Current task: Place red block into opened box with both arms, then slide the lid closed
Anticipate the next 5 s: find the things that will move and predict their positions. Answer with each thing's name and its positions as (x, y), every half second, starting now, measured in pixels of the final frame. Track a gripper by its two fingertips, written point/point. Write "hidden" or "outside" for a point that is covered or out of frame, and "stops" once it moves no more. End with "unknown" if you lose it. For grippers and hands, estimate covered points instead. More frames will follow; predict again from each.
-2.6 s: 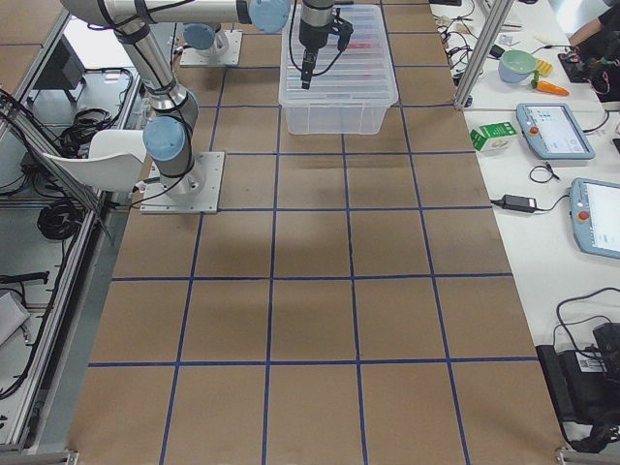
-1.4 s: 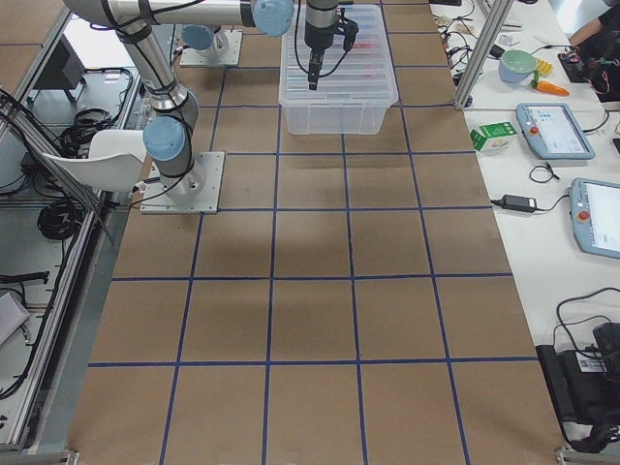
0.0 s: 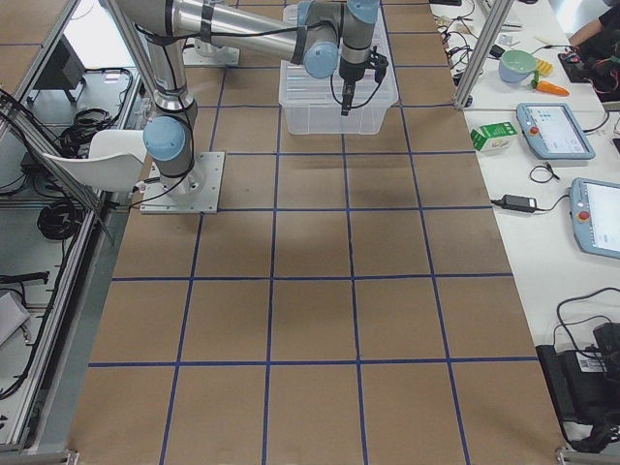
clear plastic box lid: (337, 54) (337, 54) (337, 54) (337, 54) (337, 55) (338, 58) (338, 64) (339, 71) (340, 81) (341, 87) (341, 90)
robot's left gripper: outside outside (338, 3)/(329, 10) (335, 13)/(327, 21) (334, 15)/(328, 22) (333, 19)/(329, 23) (334, 17)/(332, 21) (337, 12)/(334, 15) outside outside outside
robot's right gripper: (347, 95)/(345, 114) (347, 96)/(345, 115) (347, 98)/(344, 118) (347, 100)/(344, 120) (347, 102)/(345, 121) (347, 107)/(346, 126) (350, 112)/(349, 132) (352, 121)/(352, 141) (355, 133)/(355, 154) (356, 143)/(358, 164) (357, 145)/(359, 166)

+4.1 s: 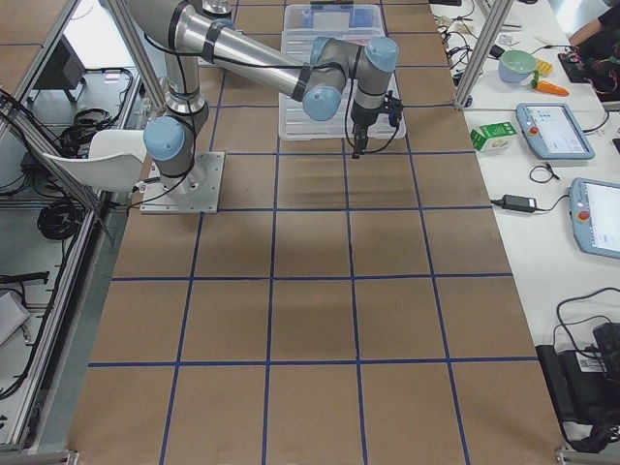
robot's left gripper: outside outside outside (336, 19)/(334, 23) (330, 29)/(329, 33) (329, 31)/(328, 35) (332, 26)/(329, 35) (341, 3)/(339, 14) outside outside outside
robot's right gripper: (355, 136)/(355, 157) (357, 143)/(358, 165) (357, 145)/(359, 166) (357, 150)/(359, 171) (357, 148)/(359, 170) (359, 145)/(361, 167) (361, 133)/(363, 155) (356, 120)/(358, 142) (355, 134)/(358, 157) (352, 148)/(355, 172) (348, 157)/(350, 180)

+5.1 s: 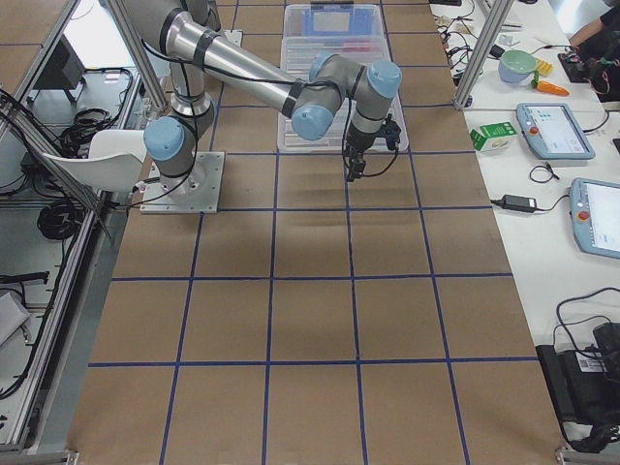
clear plastic box lid: (341, 94) (341, 88) (340, 83) (339, 71) (338, 61) (338, 58) stops
robot's right gripper: (347, 157)/(349, 181) (346, 154)/(347, 178) (347, 143)/(347, 165) (348, 128)/(347, 148) (347, 116)/(343, 134) (346, 111)/(342, 129) (346, 110)/(342, 128) (351, 104)/(347, 123) (342, 79)/(338, 99) (312, 67)/(308, 86) (307, 70)/(302, 89)

